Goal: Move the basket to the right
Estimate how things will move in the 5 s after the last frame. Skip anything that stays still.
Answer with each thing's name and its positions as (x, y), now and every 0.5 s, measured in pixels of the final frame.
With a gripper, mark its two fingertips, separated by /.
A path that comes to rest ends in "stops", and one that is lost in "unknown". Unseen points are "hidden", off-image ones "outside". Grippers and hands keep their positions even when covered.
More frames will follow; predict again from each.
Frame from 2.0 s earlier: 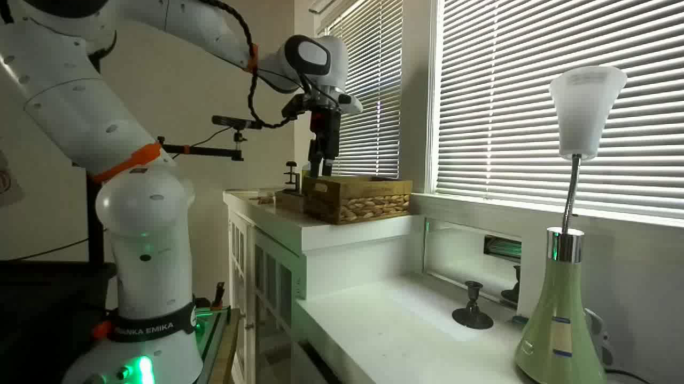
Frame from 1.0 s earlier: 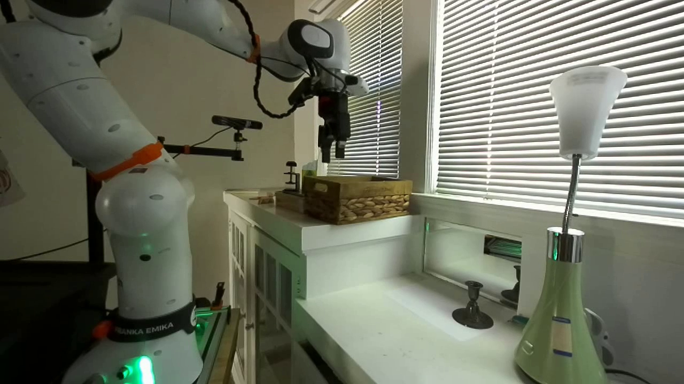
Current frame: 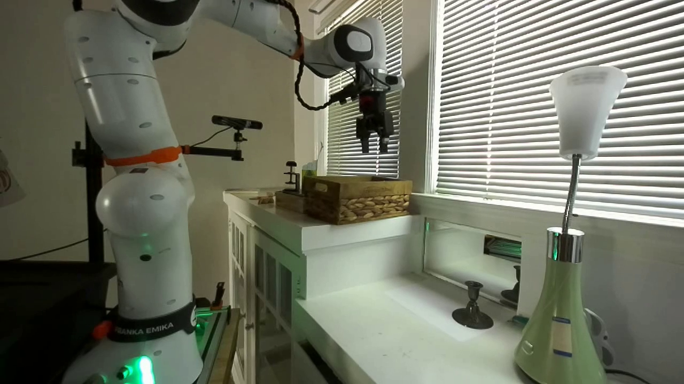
woven basket with wooden rim: (357, 199) (357, 199) (357, 199) (357, 199) (357, 199) (357, 199) (358, 199) (359, 199) (351, 193) (346, 170) (356, 152)
gripper: (384, 153)/(367, 153) (385, 158)/(368, 157) (393, 164)/(376, 162) (392, 181)/(375, 178) (387, 188)/(373, 185) (388, 192)/(378, 189) (383, 196)/(378, 194) (382, 197)/(379, 196) (375, 192)/(372, 191) (368, 170)/(366, 170) (373, 147)/(371, 147)

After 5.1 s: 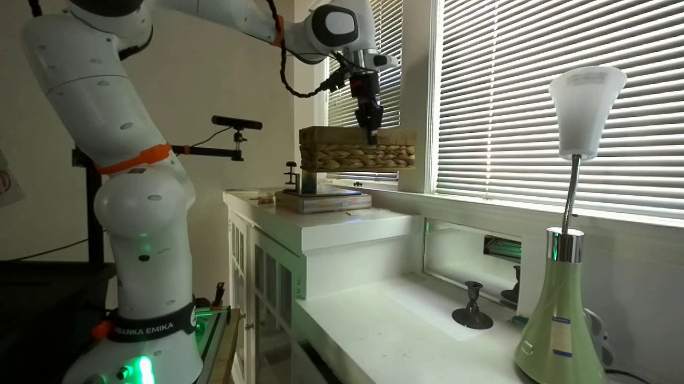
woven basket with wooden rim: (357, 149) (363, 153) (368, 158) (371, 161) (379, 175) (401, 207) (427, 229) (435, 249) (453, 282) (470, 316) (484, 343)
gripper: (374, 145)/(372, 144) (375, 142)/(374, 142) (368, 152)/(369, 152) (356, 158)/(360, 157) (356, 166)/(359, 166) (377, 200)/(381, 199) (401, 233)/(405, 230) (401, 240)/(406, 237) (407, 283)/(412, 280) (429, 326)/(434, 323) (445, 364)/(451, 360)

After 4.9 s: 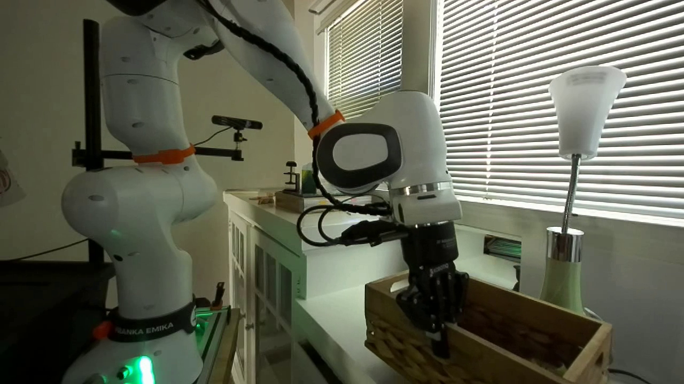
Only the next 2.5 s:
gripper: (442, 355)/(448, 351) (446, 377)/(451, 372) (440, 371)/(445, 367) (437, 369)/(442, 365) (436, 344)/(457, 327) (425, 269)/(452, 256)

